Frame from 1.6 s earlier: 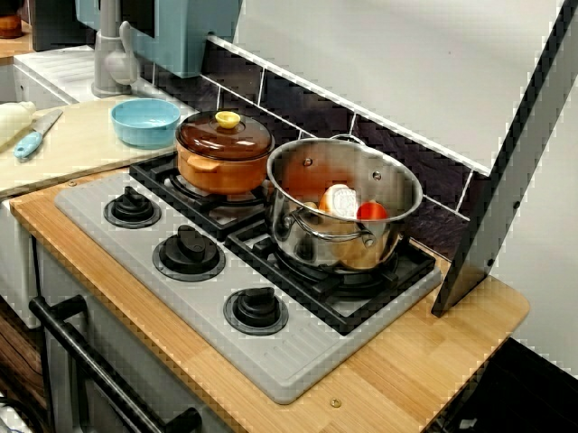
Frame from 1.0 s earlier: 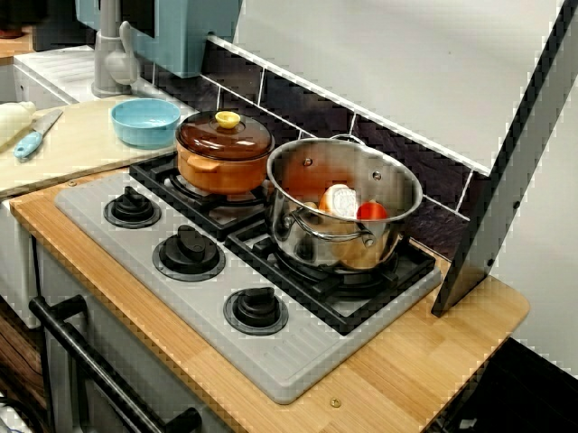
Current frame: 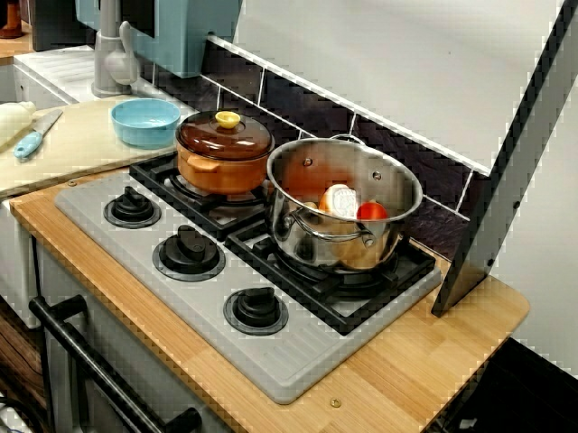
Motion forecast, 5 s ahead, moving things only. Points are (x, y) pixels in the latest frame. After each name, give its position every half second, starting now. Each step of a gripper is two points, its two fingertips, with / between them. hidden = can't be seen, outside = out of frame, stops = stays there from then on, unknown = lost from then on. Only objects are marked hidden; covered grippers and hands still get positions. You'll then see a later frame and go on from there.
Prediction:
black robot gripper: outside outside (3, 73)/(0, 60) (3, 87)/(0, 73) (7, 96)/(0, 81) (17, 97)/(0, 82) (28, 97)/(0, 82) (32, 100)/(1, 85) (36, 102)/(1, 89) (37, 105)/(2, 93) (38, 109)/(2, 97)

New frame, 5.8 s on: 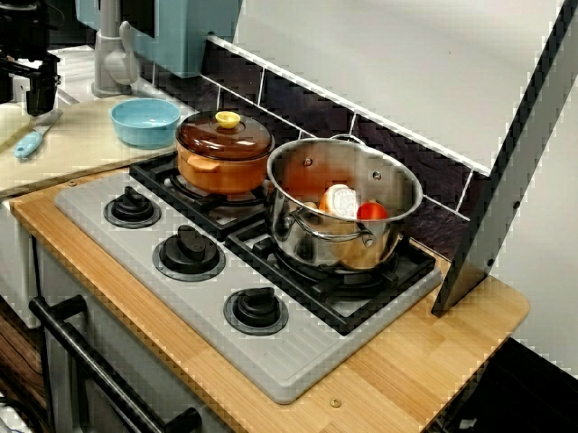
cream plastic jug: (5, 123) (4, 123) (3, 124) (3, 124) (3, 123) (3, 121) (4, 115) (5, 109) (10, 98) (18, 78) (30, 71)
black robot gripper: (39, 115)/(3, 103) (33, 117)/(6, 105) (28, 117)/(10, 106) (28, 117)/(10, 106) (29, 116)/(11, 106) (32, 113)/(12, 103) (35, 106)/(15, 97) (39, 99)/(19, 90) (51, 85)/(31, 77) (63, 62)/(43, 54) (79, 53)/(58, 44)

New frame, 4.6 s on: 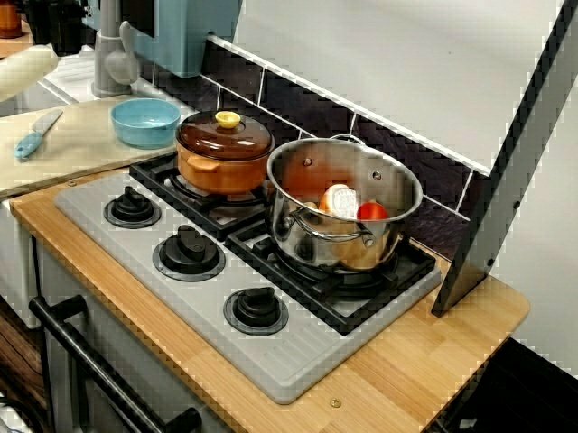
cream plastic jug: (20, 73) (32, 71) (43, 67) (50, 59) (57, 52) (56, 45) (51, 42) (47, 38) (44, 34) (44, 31) (48, 28)
black robot gripper: (66, 56)/(45, 48) (82, 52)/(61, 43) (95, 46)/(73, 36) (102, 36)/(80, 25) (109, 27)/(87, 15) (104, 14)/(83, 5) (95, 6)/(73, 0) outside outside outside outside

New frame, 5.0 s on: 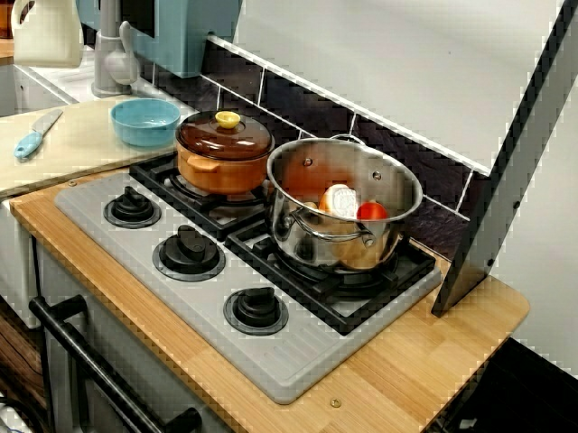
cream plastic jug: (48, 28) (53, 36) (64, 50) (77, 59) (78, 72) (80, 86) (85, 101) (86, 110) (84, 106) (80, 95) (78, 94)
black robot gripper: outside outside (78, 5)/(51, 1) (89, 16)/(63, 11) (90, 31)/(66, 25) (87, 48)/(69, 40) (90, 71)/(75, 59) (96, 86)/(78, 71) (94, 80)/(77, 65) (88, 60)/(72, 50) (85, 64)/(70, 52)

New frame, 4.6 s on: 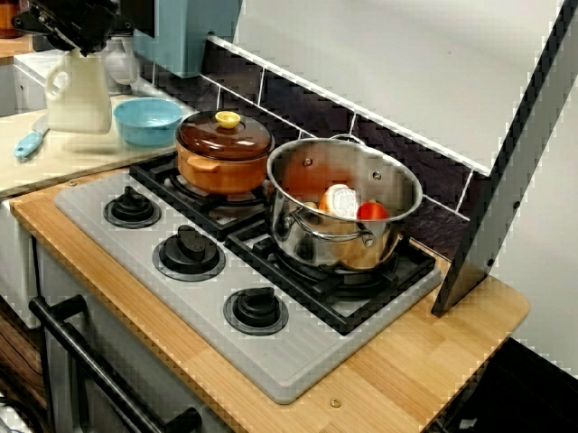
cream plastic jug: (79, 93) (78, 94) (77, 96) (78, 104) (79, 110) (80, 113) (80, 115) (79, 115) (77, 115) (74, 114) (71, 112)
black robot gripper: (87, 56)/(71, 47) (84, 65)/(70, 53) (82, 75)/(68, 59) (83, 87)/(68, 69) (83, 94)/(70, 76) (84, 97)/(70, 79) (84, 99)/(70, 80) (85, 99)/(63, 77) (85, 99)/(56, 74) (85, 91)/(49, 67) (85, 78)/(42, 60)

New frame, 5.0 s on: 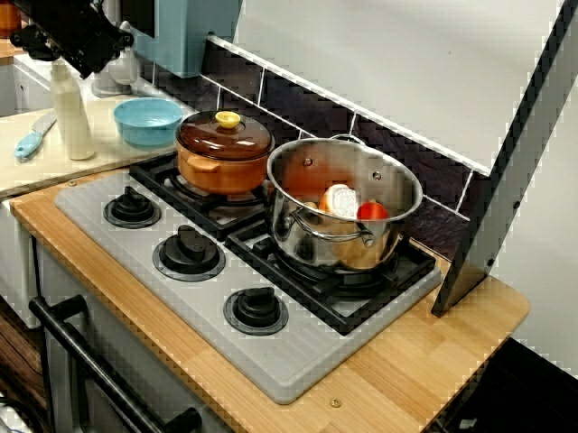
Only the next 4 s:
black robot gripper: (85, 78)/(42, 60) (89, 54)/(41, 44) (94, 31)/(39, 28) (93, 14)/(34, 15) outside outside outside outside outside

